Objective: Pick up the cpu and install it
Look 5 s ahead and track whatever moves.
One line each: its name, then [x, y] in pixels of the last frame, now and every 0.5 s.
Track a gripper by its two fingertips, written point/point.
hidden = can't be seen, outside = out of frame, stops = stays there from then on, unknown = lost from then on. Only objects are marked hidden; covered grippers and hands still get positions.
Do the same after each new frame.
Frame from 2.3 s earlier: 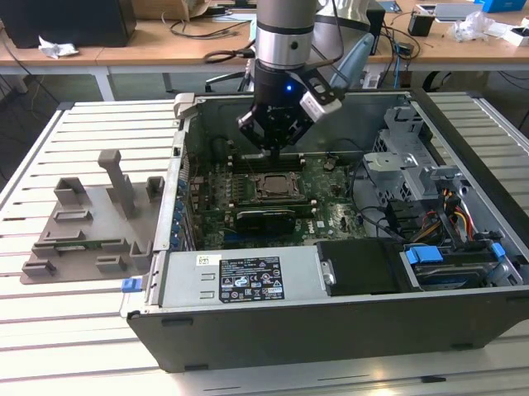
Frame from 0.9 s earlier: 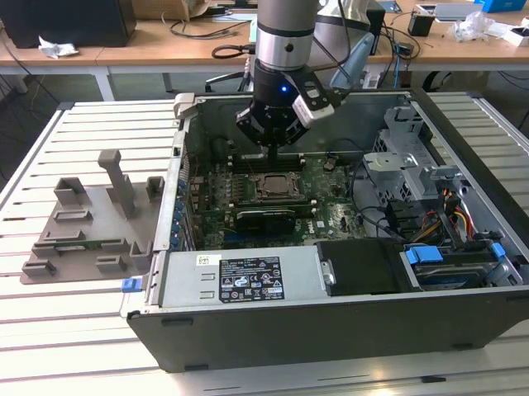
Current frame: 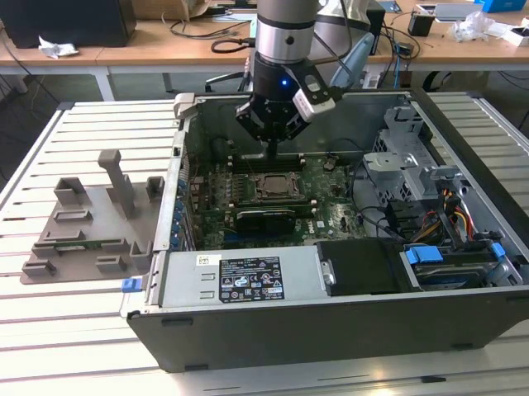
gripper: [275, 158]/[275, 158] [275, 154]/[275, 154] [271, 154]/[270, 154] [265, 154]/[264, 154] [262, 154]/[262, 154] [259, 154]/[259, 154] [255, 152]/[255, 152] [249, 149]/[249, 149] [243, 149]/[243, 149] [238, 148]/[238, 148] [241, 150]/[241, 150]

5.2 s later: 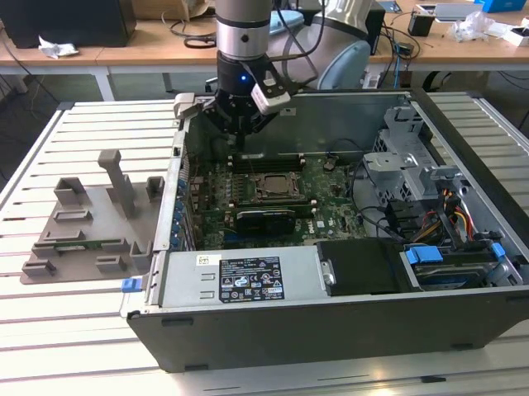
thin metal CPU socket lever: [251, 166] [254, 165] [257, 164] [266, 165] [271, 166] stops
gripper: [244, 150]/[244, 150] [250, 150]/[249, 150] [255, 150]/[254, 150] [261, 150]/[261, 150] [266, 150]/[266, 150] [270, 150]/[270, 150] [271, 151]/[271, 151] [273, 152]/[273, 152] stops

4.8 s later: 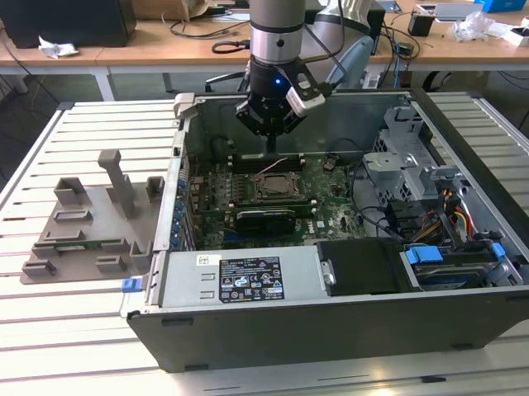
gripper: [275, 151]/[275, 151] [275, 151]/[275, 151] [274, 156]/[274, 156] [274, 161]/[273, 161] [274, 165]/[273, 165] [273, 168]/[273, 168] [274, 168]/[274, 168] [273, 168]/[273, 168] [274, 167]/[274, 167] [280, 167]/[280, 167] [281, 170]/[281, 170]

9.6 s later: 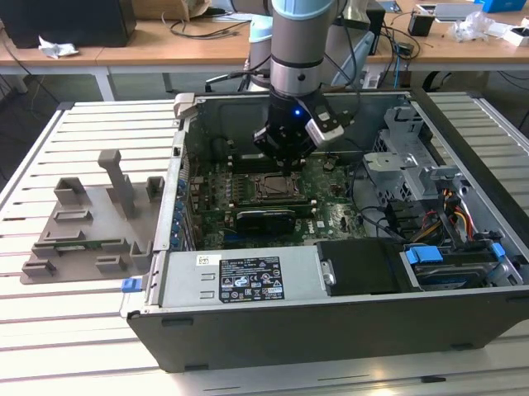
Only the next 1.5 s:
gripper: [290, 174]/[290, 174] [291, 168]/[290, 168] [291, 162]/[291, 162] [292, 155]/[292, 155]

